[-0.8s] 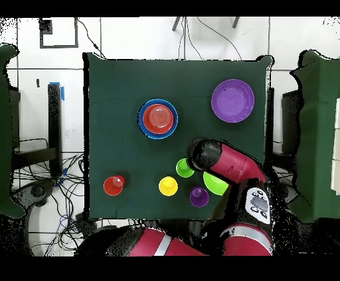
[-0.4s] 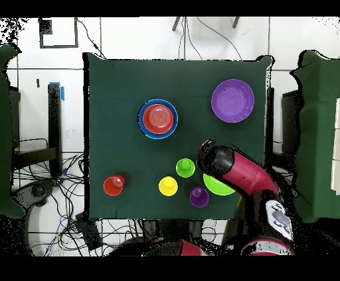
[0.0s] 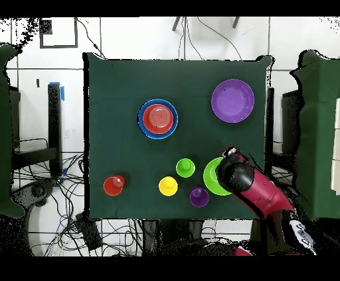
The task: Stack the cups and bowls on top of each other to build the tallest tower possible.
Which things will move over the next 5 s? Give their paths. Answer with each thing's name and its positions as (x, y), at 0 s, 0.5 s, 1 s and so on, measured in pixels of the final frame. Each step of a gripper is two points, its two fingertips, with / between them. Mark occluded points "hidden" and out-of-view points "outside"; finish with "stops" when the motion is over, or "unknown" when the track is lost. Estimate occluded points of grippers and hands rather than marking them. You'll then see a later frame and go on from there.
green bowl: (222, 176) (222, 176) (222, 176) (222, 176) (223, 178) (224, 179) (224, 181) (225, 182) (227, 182) (234, 180) (238, 179)
gripper: (234, 149)/(241, 157) (228, 155)/(234, 163) (223, 156)/(229, 163) (222, 157)/(228, 164) (220, 158)/(227, 165) (215, 161)/(221, 169) (212, 162)/(218, 169) (216, 165)/(217, 166) (216, 164)/(217, 166) (225, 159)/(225, 159) (233, 158)/(233, 158)

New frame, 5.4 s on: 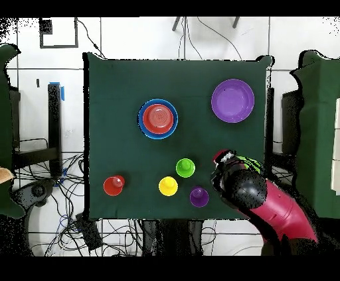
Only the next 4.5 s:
green bowl: (241, 179) (231, 174) (226, 162) (217, 155) (213, 153) (212, 152) (209, 150) (204, 140) (197, 130) (194, 128)
gripper: (230, 157)/(230, 157) (220, 154)/(220, 154) (212, 140)/(212, 140) (204, 134)/(204, 134) (200, 132)/(200, 132) (200, 131)/(200, 131) (197, 130)/(197, 130) (192, 117)/(192, 117) (184, 107)/(184, 107) (183, 108)/(183, 108)

